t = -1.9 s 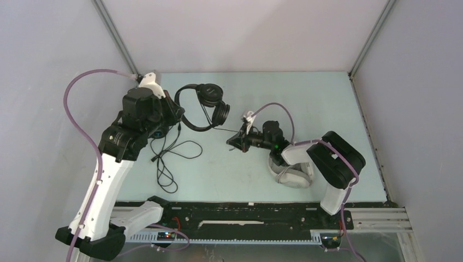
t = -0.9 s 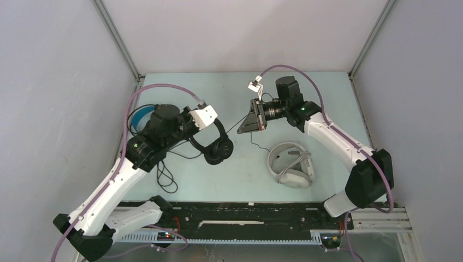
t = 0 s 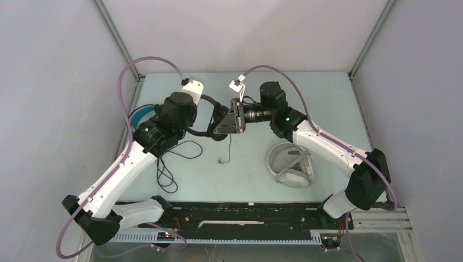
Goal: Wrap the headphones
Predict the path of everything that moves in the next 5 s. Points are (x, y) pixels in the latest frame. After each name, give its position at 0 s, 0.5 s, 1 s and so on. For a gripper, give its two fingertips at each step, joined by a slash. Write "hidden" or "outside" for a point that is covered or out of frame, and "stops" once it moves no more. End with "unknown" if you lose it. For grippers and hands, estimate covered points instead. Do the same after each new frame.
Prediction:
small black headphones: (211, 119) (211, 112) (211, 106) (212, 100) (214, 95) (215, 95) (210, 97) (204, 100) (211, 122) (217, 139) (214, 143)
robot's left gripper: (185, 108)/(185, 108) (183, 107)/(183, 107) (186, 104)/(186, 104) (185, 98)/(185, 98) (189, 96)/(189, 96) (193, 95)/(193, 95) (191, 100)/(191, 100) (184, 104)/(184, 104) (191, 107)/(191, 107) (198, 123)/(198, 123) (195, 125)/(195, 125)
robot's right gripper: (213, 131)/(214, 131) (205, 134)/(206, 133) (214, 146)/(216, 143) (215, 145)/(222, 133) (211, 149)/(216, 136) (219, 135)/(219, 135) (232, 122)/(232, 122) (250, 115)/(250, 115) (246, 113)/(246, 113) (246, 107)/(246, 107) (231, 121)/(231, 121)

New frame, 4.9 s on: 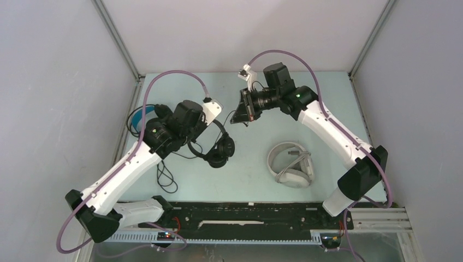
small black headphones: (214, 144) (216, 131) (216, 123) (216, 120) (216, 116) (216, 113) (216, 114) (216, 116) (223, 116) (243, 110) (251, 102)
robot's left gripper: (196, 126)/(196, 126) (192, 121)/(192, 121) (192, 119)/(192, 119) (193, 116)/(193, 116) (192, 115)/(192, 115) (194, 115)/(194, 115) (194, 116)/(194, 116) (193, 117)/(193, 117) (200, 118)/(200, 118) (224, 110)/(224, 110) (234, 106)/(234, 106)
robot's right gripper: (231, 121)/(231, 121) (222, 125)/(222, 125) (218, 130)/(219, 129) (219, 131)/(220, 130) (221, 127)/(221, 127) (222, 124)/(223, 124) (223, 123)/(225, 122) (222, 124)/(222, 124) (225, 126)/(230, 123) (249, 127)/(268, 118) (255, 126)/(275, 117)

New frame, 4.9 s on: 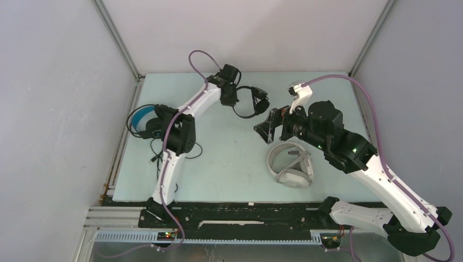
black and blue headset: (153, 122) (153, 122) (153, 122) (153, 122) (153, 122) (153, 122) (153, 122) (157, 119) (184, 127) (207, 135) (208, 135)
robot's left gripper: (234, 105)/(234, 105) (235, 108)/(237, 107) (231, 109)/(236, 108) (190, 99)/(212, 98) (144, 119)/(161, 108) (135, 127)/(146, 112) (142, 111)/(155, 98) (166, 109)/(170, 104) (202, 122)/(205, 119) (202, 126)/(215, 120) (179, 110)/(195, 112)
robot's right gripper: (255, 126)/(275, 118) (260, 121)/(281, 114) (260, 124)/(280, 117) (261, 125)/(281, 118) (261, 125)/(280, 118) (258, 127)/(276, 119) (252, 129)/(271, 121) (247, 129)/(266, 121) (244, 132)/(262, 123) stops

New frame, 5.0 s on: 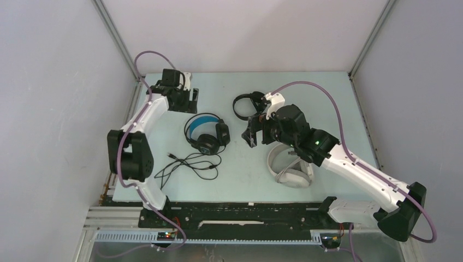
black and blue headset: (208, 135) (208, 135) (208, 135) (211, 134) (212, 128) (212, 111) (211, 91) (211, 80) (209, 76) (210, 73) (212, 71)
robot's left gripper: (180, 110)/(196, 112) (187, 117)/(200, 120) (190, 122)/(199, 125) (200, 129)/(200, 129) (194, 115)/(194, 115) (180, 108)/(180, 108) (177, 88)/(177, 88) (177, 77)/(177, 77) (172, 73)/(172, 73) (176, 72)/(176, 72) (180, 70)/(180, 70)
robot's right gripper: (243, 135)/(262, 127) (242, 135)/(262, 127) (243, 135)/(262, 127) (245, 135)/(264, 127) (242, 137)/(261, 129) (256, 117)/(277, 113) (238, 135)/(251, 122) (232, 129)/(245, 113) (242, 127)/(256, 109) (238, 132)/(251, 115) (240, 134)/(249, 121)

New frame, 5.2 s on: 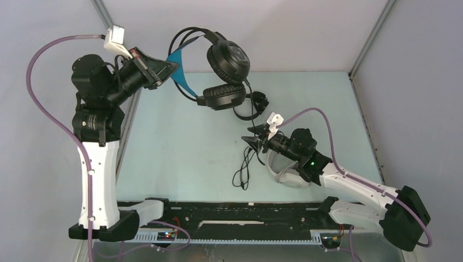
black and blue headset: (213, 70) (221, 87) (241, 136) (235, 151) (226, 160) (222, 157) (219, 151) (223, 146) (220, 136) (216, 123) (215, 109)
robot's left gripper: (178, 64)/(178, 64) (194, 78)/(194, 78) (222, 112)/(222, 112) (219, 135)/(219, 135) (206, 136)/(206, 136) (202, 132)/(202, 132) (199, 125)/(199, 125) (201, 122)/(201, 122) (191, 118)/(191, 118) (186, 115)/(186, 115) (185, 109)/(185, 109)
robot's right gripper: (242, 136)/(247, 129) (239, 128)/(239, 128) (235, 119)/(235, 119) (245, 119)/(245, 119) (253, 135)/(253, 135) (244, 139)/(244, 139) (244, 141)/(244, 141) (226, 134)/(226, 134) (217, 131)/(218, 131) (208, 131)/(209, 130) (204, 135)/(206, 132)

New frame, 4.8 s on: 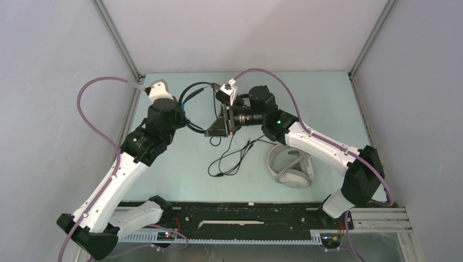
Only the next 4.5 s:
black and blue headset: (215, 111) (216, 105) (218, 100) (220, 94) (220, 80) (218, 74) (218, 77) (217, 80) (216, 84) (216, 85)
robot's left gripper: (183, 111)/(183, 111) (187, 108)/(187, 108) (191, 106)/(191, 106) (191, 104)/(191, 104) (192, 94)/(192, 94) (196, 91)/(196, 91) (193, 91)/(193, 91) (186, 94)/(186, 94) (191, 97)/(191, 97) (190, 98)/(190, 98)
robot's right gripper: (205, 134)/(206, 132) (201, 139)/(204, 134) (203, 142)/(207, 137) (213, 148)/(214, 144) (214, 151)/(214, 151) (213, 151)/(213, 151) (236, 140)/(236, 140) (240, 141)/(240, 141) (236, 139)/(237, 138) (217, 149)/(219, 145)

